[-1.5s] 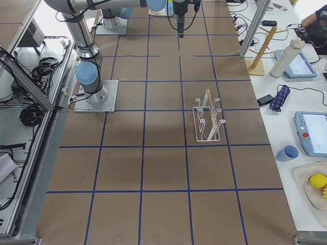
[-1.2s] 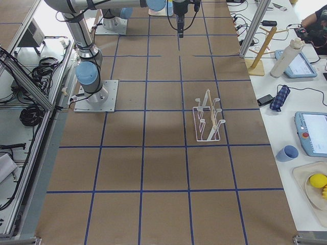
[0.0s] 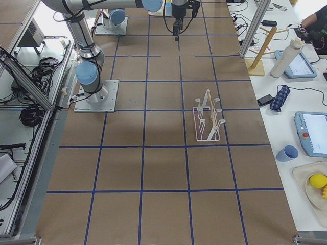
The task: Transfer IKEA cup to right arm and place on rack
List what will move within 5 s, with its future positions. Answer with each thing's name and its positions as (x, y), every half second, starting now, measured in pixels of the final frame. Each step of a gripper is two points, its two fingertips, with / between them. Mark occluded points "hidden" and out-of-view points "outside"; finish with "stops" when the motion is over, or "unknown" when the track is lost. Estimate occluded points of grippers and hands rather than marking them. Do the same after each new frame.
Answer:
pale grey IKEA cup: hidden hidden hidden (176, 14) (176, 14) (176, 14) (176, 14) (176, 14) (176, 16) (176, 25) (177, 35)
robot's left gripper: outside (172, 11)/(172, 11) (173, 23)/(173, 23) (174, 23)/(174, 23) (174, 23)/(174, 23) (174, 23)/(174, 23) (174, 23)/(174, 23) (174, 23)/(174, 22) (173, 25)/(175, 20) (174, 22)/(178, 11) (176, 14)/(180, 2)
robot's right gripper: (181, 31)/(177, 41) (180, 32)/(172, 46) (178, 27)/(166, 37) (182, 30)/(168, 35) (183, 23)/(170, 29) (184, 19)/(171, 26) (185, 18)/(172, 24) (184, 18)/(174, 23) (184, 18)/(175, 24) (188, 24)/(178, 30) (188, 34)/(179, 41)

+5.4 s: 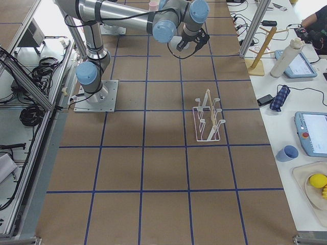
pale grey IKEA cup: (177, 42) (181, 57) (186, 71) (190, 80) (194, 86) (198, 92) (198, 96) (197, 100) (197, 104) stops
robot's left gripper: (178, 17)/(184, 6) (182, 22)/(189, 13) (181, 26)/(187, 21) (182, 18)/(186, 18) outside/(183, 4) outside outside outside outside stops
robot's right gripper: (187, 45)/(180, 53) (188, 57)/(185, 65) (193, 66)/(192, 74) (197, 78)/(194, 86) (204, 80)/(201, 89) (206, 86)/(203, 94) (206, 90)/(203, 98) (207, 91)/(204, 99) (208, 89)/(204, 99) (203, 79)/(200, 90) (195, 53)/(193, 64)

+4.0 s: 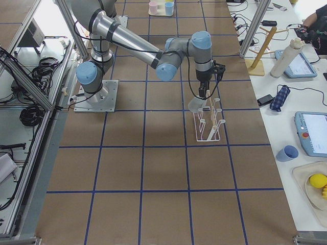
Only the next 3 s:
robot's right gripper: (208, 89)/(204, 99) (203, 78)/(199, 90) (194, 52)/(193, 63) (184, 33)/(183, 42) (176, 24)/(176, 35) (174, 25)/(174, 35) (178, 26)/(178, 36)

